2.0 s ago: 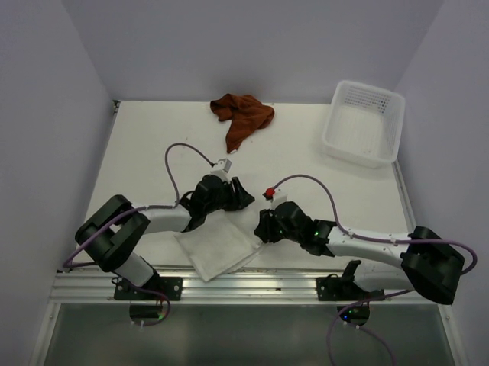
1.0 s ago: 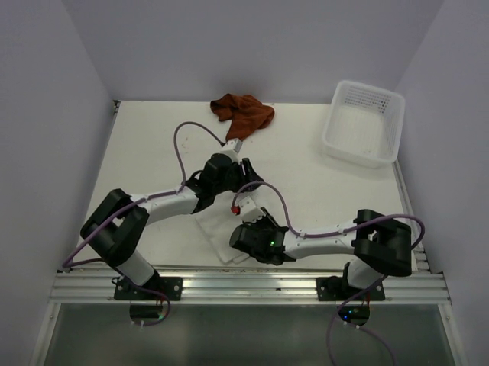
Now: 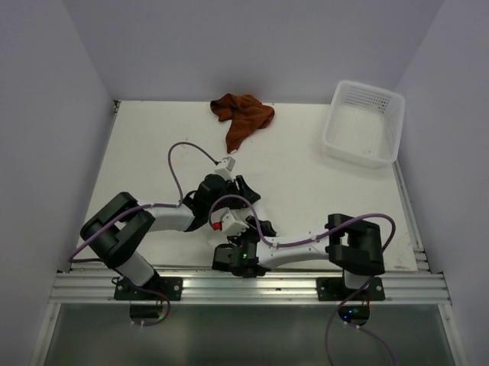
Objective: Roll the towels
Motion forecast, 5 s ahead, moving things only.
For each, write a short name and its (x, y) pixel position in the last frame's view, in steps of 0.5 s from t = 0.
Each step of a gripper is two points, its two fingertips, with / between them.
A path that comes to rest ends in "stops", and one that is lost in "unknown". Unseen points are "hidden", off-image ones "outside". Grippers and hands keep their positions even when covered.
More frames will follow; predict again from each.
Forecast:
white towel: (235, 229) (235, 233) (235, 233) (234, 232) (234, 231) (236, 230) (237, 231) (238, 234) (239, 237) stops
robot's left gripper: (250, 197)/(259, 196) (250, 197)/(259, 197) (249, 197)/(258, 197) (246, 196)/(256, 196) (243, 185)/(254, 185) (245, 179)/(256, 179) (248, 184)/(259, 184) (248, 198)/(257, 198) stops

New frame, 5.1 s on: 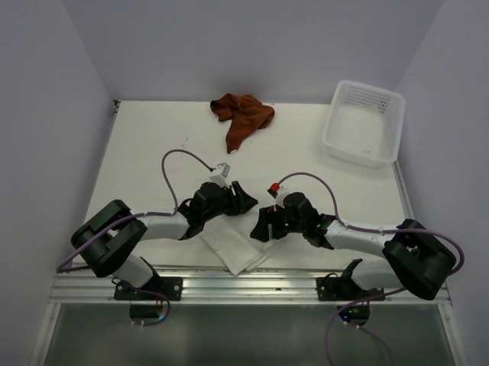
white towel: (239, 238) (238, 236) (240, 226) (241, 224) (241, 225) (241, 226) (241, 227) (241, 228) (242, 227) (243, 220) (244, 218)
robot's left gripper: (248, 202)/(257, 201) (242, 188)/(253, 187) (243, 172)/(254, 171) (250, 177)/(261, 176) (256, 188)/(266, 186) (254, 194)/(263, 193) (252, 195)/(261, 193) (251, 195)/(260, 194) (250, 196)/(259, 194) (250, 188)/(261, 187) (252, 189)/(263, 187)
robot's right gripper: (251, 235)/(263, 230) (251, 236)/(262, 229) (251, 227)/(265, 219) (248, 227)/(262, 218) (249, 229)/(263, 219) (247, 232)/(266, 218) (243, 234)/(267, 221) (245, 234)/(266, 226) (247, 235)/(260, 230) (248, 232)/(263, 224) (249, 231)/(266, 220)

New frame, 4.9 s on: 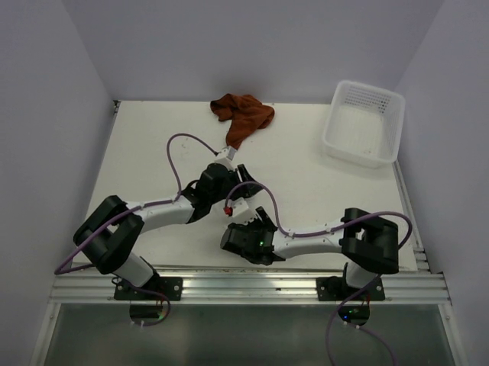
white towel: (244, 218) (244, 219) (245, 220) (246, 221) (247, 222) (246, 223) (245, 224) (243, 225) (242, 226) stops
robot's left gripper: (252, 188)/(262, 186) (254, 189)/(264, 188) (254, 193)/(264, 192) (254, 194)/(263, 193) (253, 194)/(263, 193) (251, 196)/(261, 194) (250, 196)/(260, 195) (251, 194)/(261, 192) (248, 199)/(258, 197) stops
robot's right gripper: (250, 230)/(266, 220) (250, 232)/(266, 220) (251, 234)/(269, 220) (241, 235)/(265, 220) (246, 224)/(269, 215) (243, 224)/(263, 217) (246, 225)/(257, 221) (243, 231)/(257, 222) (240, 234)/(262, 220) (241, 233)/(264, 221) (235, 237)/(256, 226)

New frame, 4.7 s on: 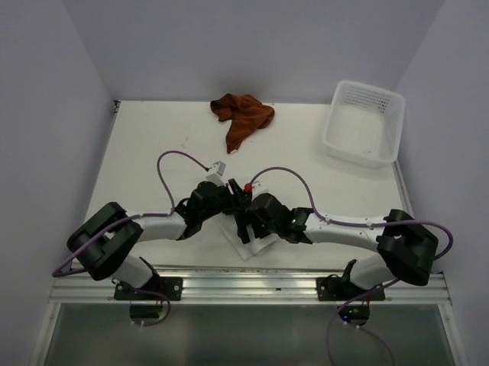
white towel: (244, 229) (242, 229) (240, 229) (241, 226) (243, 222) (264, 187) (293, 133) (316, 118) (336, 109) (348, 114) (357, 124)
robot's left gripper: (246, 200)/(255, 199) (244, 201)/(253, 199) (241, 200)/(251, 198) (219, 177)/(230, 173) (198, 175)/(212, 173) (186, 157)/(204, 156) (180, 163)/(201, 163) (181, 166)/(201, 166) (181, 167)/(201, 167) stops
robot's right gripper: (239, 234)/(261, 223) (234, 236)/(255, 225) (234, 237)/(251, 227) (236, 238)/(253, 228) (242, 230)/(258, 220) (255, 198)/(272, 192) (282, 140)/(299, 139) (319, 115)/(335, 120) (327, 115)/(343, 120) (341, 119)/(355, 125) (352, 130)/(363, 139)

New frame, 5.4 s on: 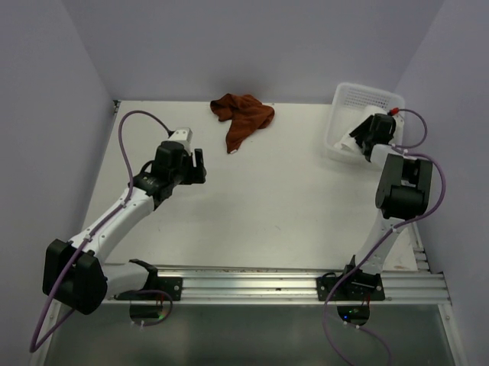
robot's left gripper: (185, 171)/(205, 172) (186, 171)/(205, 172) (186, 172)/(206, 172) (189, 172)/(208, 173) (190, 172)/(209, 173) (192, 173)/(211, 174) (191, 173)/(211, 174) (190, 170)/(210, 172) (186, 168)/(209, 170) (188, 166)/(212, 168) (216, 154)/(235, 152)
robot's right gripper: (355, 133)/(366, 144) (357, 137)/(368, 147) (355, 135)/(370, 150) (353, 137)/(370, 152) (354, 131)/(372, 146) (356, 133)/(372, 147) (357, 137)/(368, 146) (353, 131)/(371, 147) (352, 136)/(369, 150) (319, 157)/(319, 157) (294, 186)/(295, 186)

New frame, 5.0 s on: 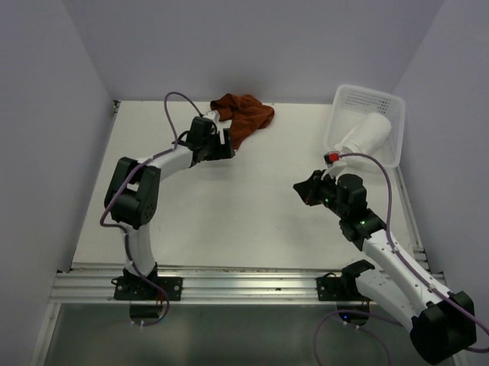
rust-brown towel: (243, 117) (243, 117) (242, 118) (242, 119) (242, 119) (242, 119) (240, 117) (227, 173) (208, 216) (204, 223) (205, 222)
robot's left gripper: (215, 155)/(234, 154) (229, 143)/(236, 142) (224, 150)/(231, 149) (218, 146)/(231, 144) (219, 150)/(228, 149) (223, 154)/(223, 154) (224, 115)/(224, 115) (210, 113)/(210, 113) (160, 165)/(160, 165) (155, 167)/(155, 167) (154, 172)/(154, 172)
robot's right gripper: (294, 185)/(295, 185) (293, 194)/(294, 194) (292, 197)/(292, 197) (290, 198)/(291, 198) (289, 199)/(290, 199) (289, 199)/(290, 199) (290, 200)/(292, 200) (286, 206)/(295, 205) (265, 212)/(275, 210) (252, 215)/(264, 214) (254, 213)/(255, 213)

